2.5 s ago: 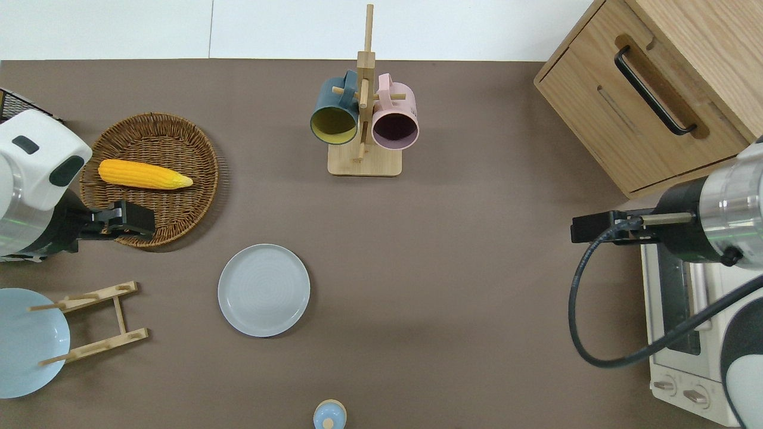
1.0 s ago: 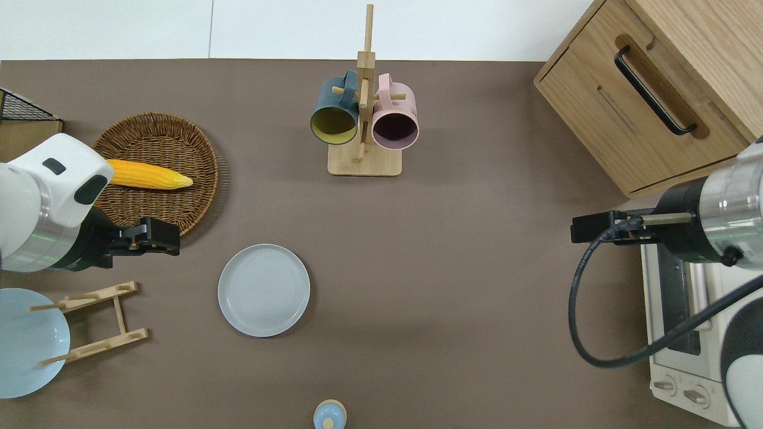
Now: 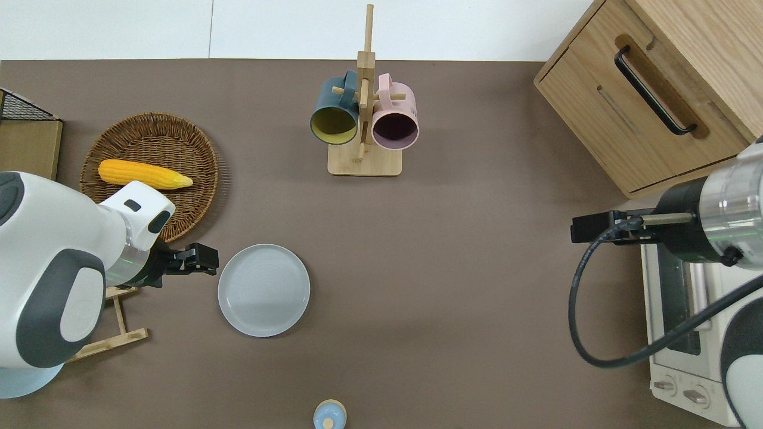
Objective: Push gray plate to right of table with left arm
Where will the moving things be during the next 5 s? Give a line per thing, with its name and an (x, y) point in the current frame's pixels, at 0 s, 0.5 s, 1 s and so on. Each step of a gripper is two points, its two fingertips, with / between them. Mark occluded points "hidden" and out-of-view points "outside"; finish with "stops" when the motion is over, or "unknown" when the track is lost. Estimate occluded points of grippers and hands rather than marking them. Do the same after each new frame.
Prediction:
gray plate: (263, 290) (263, 290) (263, 290) (263, 290) (263, 290) (263, 290) (264, 289) (267, 288) (271, 289) (286, 289) (308, 289)
robot's left gripper: (213, 270)/(164, 282) (225, 280)/(180, 292) (232, 290)/(190, 301) (236, 290)/(198, 301) (240, 292)/(203, 301) (239, 294)/(213, 301) (234, 297)/(221, 301) (229, 298)/(226, 299) (228, 298)/(227, 299) (246, 300)/(244, 300) (270, 300)/(269, 301)

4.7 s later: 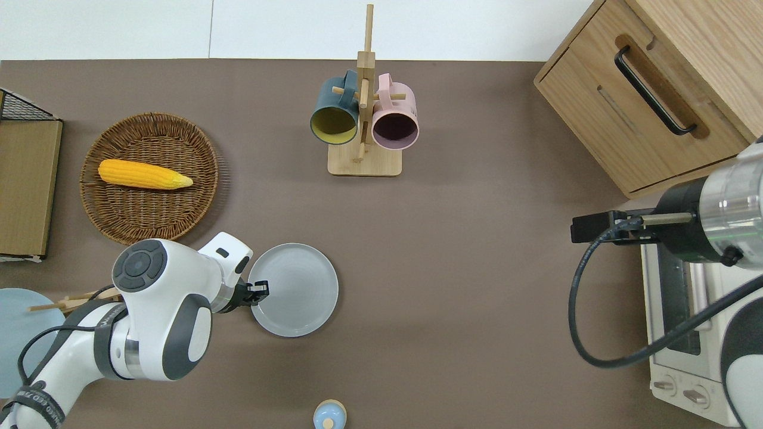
gray plate: (293, 290) (320, 288) (343, 290) (365, 293) (387, 294) (409, 293) (430, 292) (446, 290) (451, 288) stops
robot's left gripper: (255, 301)/(253, 301) (282, 301)/(281, 301) (308, 303)/(306, 303) (330, 306)/(328, 307) (349, 309)/(348, 309) (374, 307)/(373, 308) (403, 306)/(402, 306) (406, 305)/(404, 306) (422, 305)/(396, 314) (426, 305)/(387, 318) (415, 305)/(374, 318)

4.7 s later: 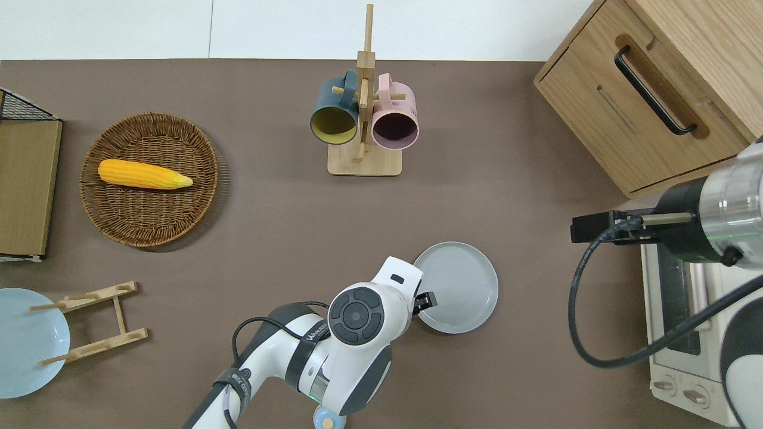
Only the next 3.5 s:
robot's left gripper: (420, 304)/(381, 318) (403, 308)/(359, 318) (352, 291)/(304, 300) (280, 272)/(230, 282) (202, 259)/(148, 272) (160, 255)/(102, 270) (129, 249)/(67, 266) (119, 243)/(54, 259)

